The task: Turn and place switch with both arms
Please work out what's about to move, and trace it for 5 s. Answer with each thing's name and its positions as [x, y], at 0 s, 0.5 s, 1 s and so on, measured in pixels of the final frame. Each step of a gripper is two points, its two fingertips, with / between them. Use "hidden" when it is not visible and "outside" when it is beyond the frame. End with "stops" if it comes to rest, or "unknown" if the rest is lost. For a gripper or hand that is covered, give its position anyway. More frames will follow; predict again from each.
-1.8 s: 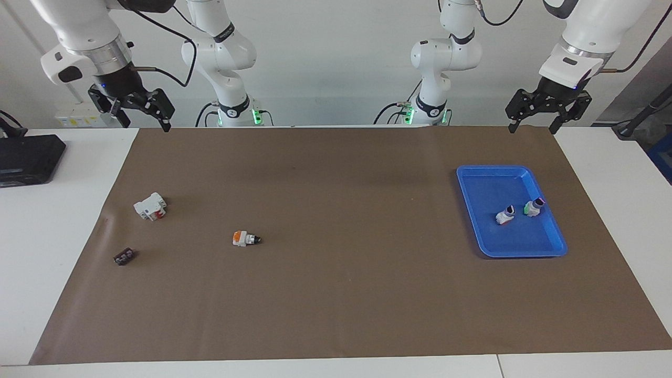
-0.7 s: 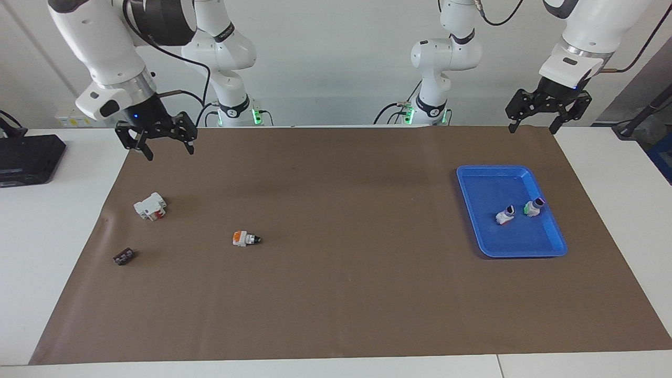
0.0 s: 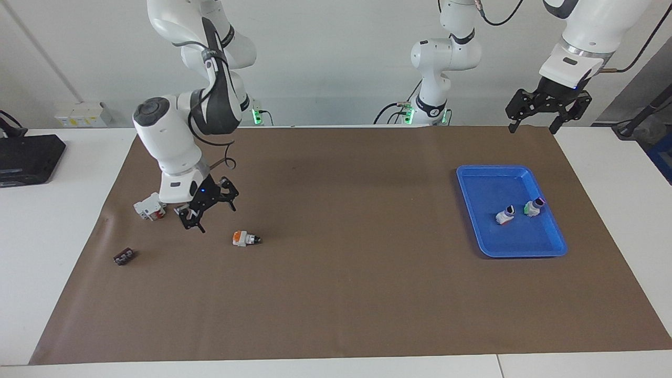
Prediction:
white and orange rotary switch with black knob: [246, 239] [246, 239] [246, 239] [246, 239] [246, 239] [252, 237] [283, 224] [332, 199] [372, 157] [378, 149] [383, 147]
robot's left gripper: [514, 130]/[552, 131] [514, 130]/[552, 131] [514, 130]/[552, 131] [514, 130]/[552, 131] [514, 130]/[552, 131] [512, 130]/[550, 131] [513, 130]/[551, 131] [510, 132]/[547, 134] [478, 137]/[508, 140] [458, 133]/[478, 133] [429, 132]/[442, 126]
robot's right gripper: [208, 240]/[234, 218] [229, 245]/[243, 221] [231, 249]/[245, 225] [235, 250]/[247, 228] [236, 252]/[247, 231] [244, 247]/[249, 236] [262, 240]/[265, 230] [331, 211]/[331, 201] [372, 165]/[373, 156] [375, 161]/[375, 152] [381, 157]/[381, 148]

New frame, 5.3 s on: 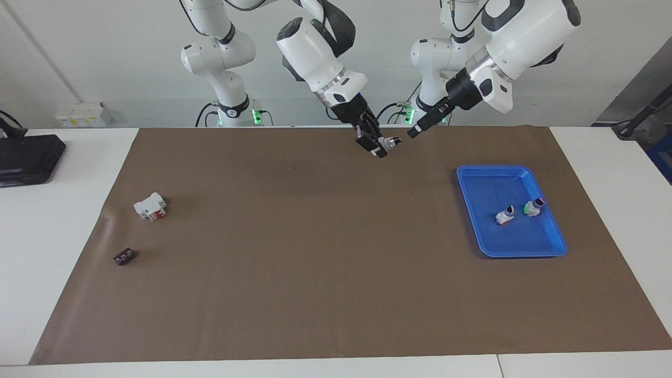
robot's left gripper: [411, 135]/[421, 127] [410, 135]/[413, 127] [410, 137]/[410, 130] [410, 143]/[409, 132] [408, 148]/[404, 133] [407, 152]/[402, 137] [404, 151]/[398, 138] [395, 148]/[391, 137] [399, 147]/[395, 136] stops

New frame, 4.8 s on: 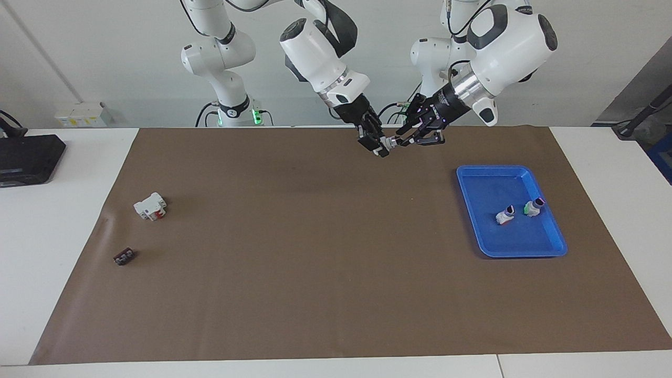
white and orange rotary switch with black knob: [388, 144] [388, 144] [388, 144] [388, 144] [388, 144] [388, 144] [388, 145] [389, 146] [390, 146] [391, 146] [402, 153]
robot's left gripper: [403, 145]/[399, 134] [401, 143]/[398, 136] [401, 141]/[399, 138] [401, 141]/[400, 138] [400, 142]/[400, 140] [399, 142]/[400, 141] [398, 142]/[400, 142] [398, 143]/[400, 144] [398, 141]/[401, 143] [400, 141]/[402, 143] [408, 145]/[411, 146]

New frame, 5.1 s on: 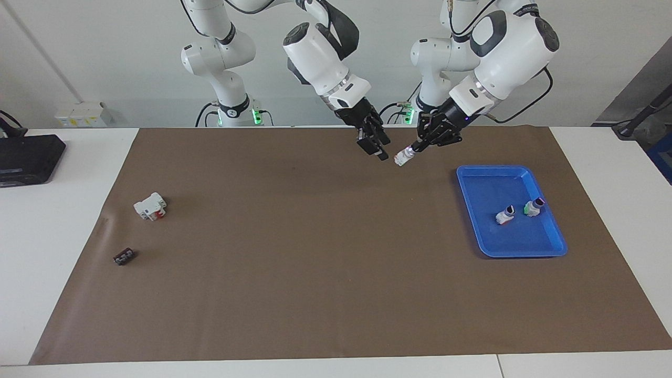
white and orange rotary switch with black knob: [405, 155] [430, 164] [474, 179] [507, 199] [527, 206] [528, 207] [523, 207] [514, 210] stops
robot's left gripper: [416, 148]/[419, 150] [438, 156]/[441, 157] [481, 170]/[484, 171] [517, 196]/[520, 196] [538, 199]/[541, 199] [535, 199]/[538, 200] [532, 201]/[535, 202] [522, 207]/[526, 208] [522, 207]/[526, 208] [521, 210]/[524, 211] [519, 211]/[522, 212]
robot's right gripper: [386, 159]/[388, 145] [375, 165]/[380, 144] [308, 201]/[325, 177] [226, 225]/[258, 204] [149, 209]/[191, 199] [111, 156]/[150, 155] [110, 124]/[148, 127] [114, 124]/[151, 130] [112, 132]/[150, 136] [107, 124]/[146, 129] [113, 125]/[151, 129]

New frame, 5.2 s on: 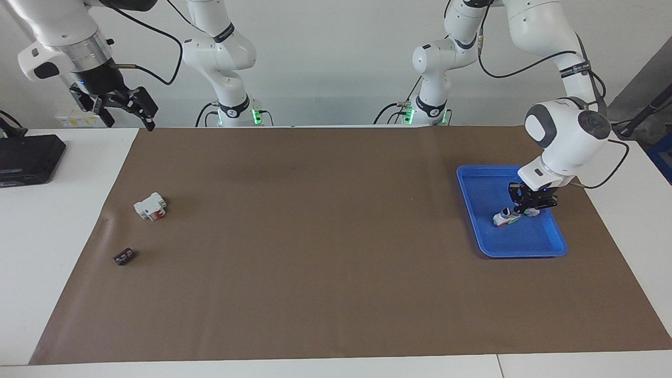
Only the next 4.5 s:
robot's left gripper: [518, 211]/[522, 212] [515, 212]/[518, 213] [514, 212]/[517, 213] [508, 211]/[521, 215] [509, 211]/[530, 218] [511, 210]/[533, 218] [502, 194]/[525, 199] [500, 168]/[527, 172] [502, 136]/[538, 138] [507, 137]/[544, 138]
robot's right gripper: [115, 125]/[152, 129] [128, 130]/[166, 133] [138, 133]/[175, 136] [137, 132]/[175, 135] [137, 131]/[174, 134] [134, 127]/[172, 130] [136, 130]/[174, 133] [135, 133]/[172, 136] [127, 134]/[164, 138] [130, 134]/[167, 138]

